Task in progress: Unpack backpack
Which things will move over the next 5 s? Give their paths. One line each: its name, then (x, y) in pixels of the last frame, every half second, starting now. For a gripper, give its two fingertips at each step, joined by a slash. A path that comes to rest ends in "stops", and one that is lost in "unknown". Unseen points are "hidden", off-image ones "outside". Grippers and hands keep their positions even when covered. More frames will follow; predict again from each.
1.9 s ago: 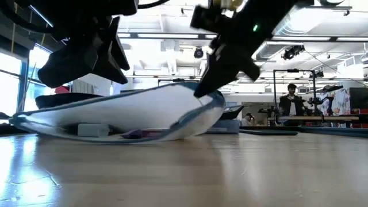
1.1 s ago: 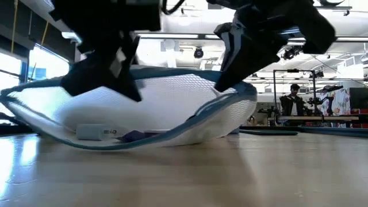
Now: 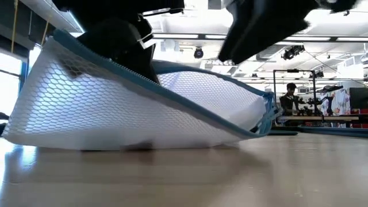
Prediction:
white mesh pouch with blue zipper: (132, 102) (132, 103) (122, 107) (122, 106) (122, 106) stops
white soft packet: (240, 124) (236, 125) (221, 128) (221, 128) (256, 91) (277, 101) (300, 125) (312, 130) stops
purple snack packet: (137, 145) (141, 145) (132, 140) (128, 141) (128, 142) (129, 142) (129, 142) (129, 142) (129, 142) (127, 143) (126, 143)
robot's left gripper: (164, 94)/(164, 94) (166, 93)/(166, 93) (167, 93)/(167, 93) (164, 94)/(164, 94) (159, 93)/(159, 93) (161, 92)/(161, 92) (161, 92)/(161, 92) (161, 92)/(161, 92) (161, 91)/(161, 91) (158, 86)/(158, 86) (158, 85)/(158, 85)
robot's right gripper: (233, 62)/(222, 60) (230, 107)/(227, 99) (223, 138)/(223, 129) (222, 142)/(222, 142) (283, 71)/(283, 71) (279, 89)/(280, 89) (296, 117)/(299, 115) (251, 97)/(250, 99) (193, 98)/(192, 97) (173, 122)/(173, 122) (218, 126)/(218, 126)

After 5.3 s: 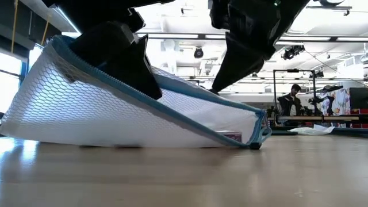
white mesh pouch with blue zipper: (122, 105) (119, 104) (119, 103) (117, 104) (115, 105) (117, 104) (117, 104) (115, 105) stops
flat red and white box: (223, 137) (225, 138) (224, 137) (223, 136) hidden (217, 136) (217, 135) (213, 135) (215, 136) (213, 135) (210, 134)
purple snack packet: (128, 144) (127, 145) (131, 144) (130, 143) (126, 142) (133, 144) (137, 144) (136, 142) (134, 143) (135, 143) (136, 140)
white charger block: (94, 139) (92, 140) (98, 139) (98, 138) (94, 137) (101, 138) (105, 138) (105, 138) (103, 137) (104, 137) (106, 136)
robot's right gripper: (214, 90)/(215, 90) (200, 114)/(213, 128) (189, 94)/(206, 111) (197, 122)/(215, 124) (184, 141)/(203, 141) (224, 125)/(234, 127) (193, 110)/(206, 114) (189, 136)/(205, 133) (197, 130)/(209, 129) (189, 125)/(203, 127) (190, 129)/(204, 125)

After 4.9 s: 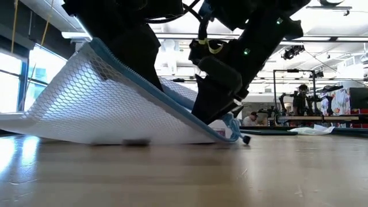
white mesh pouch with blue zipper: (114, 105) (110, 105) (107, 104) (110, 103) (112, 102) (112, 102) (112, 102) (115, 97) (99, 99) (90, 104) (83, 89)
flat red and white box: (210, 134) hidden hidden hidden (286, 105) (300, 118) (319, 131) stops
purple snack packet: (136, 141) (136, 138) (135, 138) (139, 139) (144, 140) (144, 140) (144, 140) (152, 144) (131, 144) (122, 143) (109, 132)
white charger block: (105, 137) (106, 134) (105, 134) (110, 135) (114, 136) (114, 136) (114, 136) (118, 139) (95, 137) (86, 137) (64, 132)
robot's left gripper: (161, 91)/(161, 91) (161, 92)/(161, 92) (159, 93)/(159, 93) (157, 93)/(157, 93) (156, 93)/(156, 93) (156, 93)/(156, 93) (156, 92)/(156, 92) (157, 70)/(157, 70) (147, 71)/(147, 71) (145, 81)/(145, 81) (117, 53)/(114, 53)
robot's right gripper: (189, 127)/(202, 125) (188, 146)/(203, 136) (190, 142)/(200, 137) (284, 130)/(268, 128) (298, 106)/(305, 99) (293, 121)/(314, 118) (255, 92)/(269, 97) (247, 36)/(219, 75) (155, 118)/(174, 122) (141, 122)/(162, 130) (147, 130)/(167, 136)

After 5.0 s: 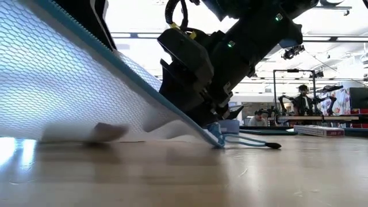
white mesh pouch with blue zipper: (83, 89) (84, 106) (85, 122) (88, 135) (96, 137) (101, 143) (101, 156) (101, 158) (101, 158) (101, 160) (119, 115)
purple snack packet: (109, 132) (114, 134) (118, 136) (122, 137) hidden hidden (285, 98) (277, 106) (263, 128) (260, 132) (260, 132)
robot's left gripper: (117, 53)/(114, 53) outside (78, 64)/(78, 70) (101, 115)/(99, 121) (107, 115)/(105, 121) (84, 112)/(81, 118) (83, 112)/(81, 118) (86, 112)/(83, 119) (86, 112)/(83, 119) (51, 106)/(45, 112) (73, 133)/(68, 139)
robot's right gripper: (147, 130)/(167, 136) (150, 133)/(170, 138) (141, 120)/(159, 123) (128, 130)/(146, 130) (135, 140)/(141, 141) (190, 131)/(190, 131) (296, 101)/(296, 101) (274, 113)/(274, 113) (262, 133)/(267, 131) (239, 113)/(241, 115) (189, 127)/(186, 128)

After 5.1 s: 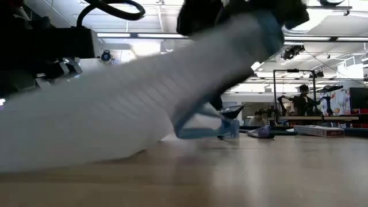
white mesh pouch with blue zipper: (124, 103) (109, 98) (106, 104) (103, 110) (101, 119) (103, 137) (103, 145) (105, 122) (105, 108) (108, 113) (116, 125)
white charger block: hidden hidden hidden hidden hidden hidden (89, 140) hidden (112, 136) hidden hidden
robot's left gripper: (75, 133)/(70, 139) (81, 130)/(77, 137) (100, 128)/(96, 134) (95, 129)/(90, 135) (70, 125)/(64, 132) (69, 124)/(64, 131) (69, 124)/(65, 131) (74, 124)/(69, 131) (85, 124)/(78, 131) (88, 124)/(87, 124) (102, 136)/(102, 136)
robot's right gripper: (178, 113)/(176, 116) (149, 122)/(156, 121) (125, 129)/(135, 128) (134, 149)/(136, 148) (170, 128)/(170, 128) (175, 124)/(175, 124) (182, 147)/(181, 148) (109, 85)/(118, 88) (91, 75)/(105, 82) (116, 107)/(131, 109) (120, 131)/(137, 126)

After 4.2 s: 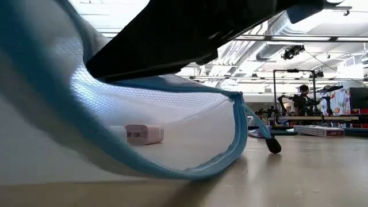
white mesh pouch with blue zipper: (103, 106) (111, 118) (119, 129) (127, 141) (132, 141) (132, 141) (132, 141) (132, 149) (132, 157) (124, 162) (105, 160)
white charger block: (112, 136) hidden hidden hidden (215, 89) (275, 105) (284, 123) stops
robot's left gripper: (76, 127)/(74, 129) (100, 128)/(100, 128) (100, 137)/(100, 137) (82, 138)/(82, 138) (81, 138)/(81, 138) (77, 139)/(77, 139) (79, 138)/(79, 138) (90, 89)/(90, 89) (101, 80)/(101, 80) (138, 128)/(138, 128) (106, 120)/(106, 120)
robot's right gripper: (92, 71)/(105, 76) (115, 122)/(130, 121) (134, 154)/(146, 146) (156, 157)/(158, 145) (212, 105)/(211, 103) (262, 105)/(264, 102) (276, 129)/(284, 127) (261, 104)/(271, 103) (222, 85)/(226, 93) (208, 102)/(213, 108) (231, 119)/(221, 123)

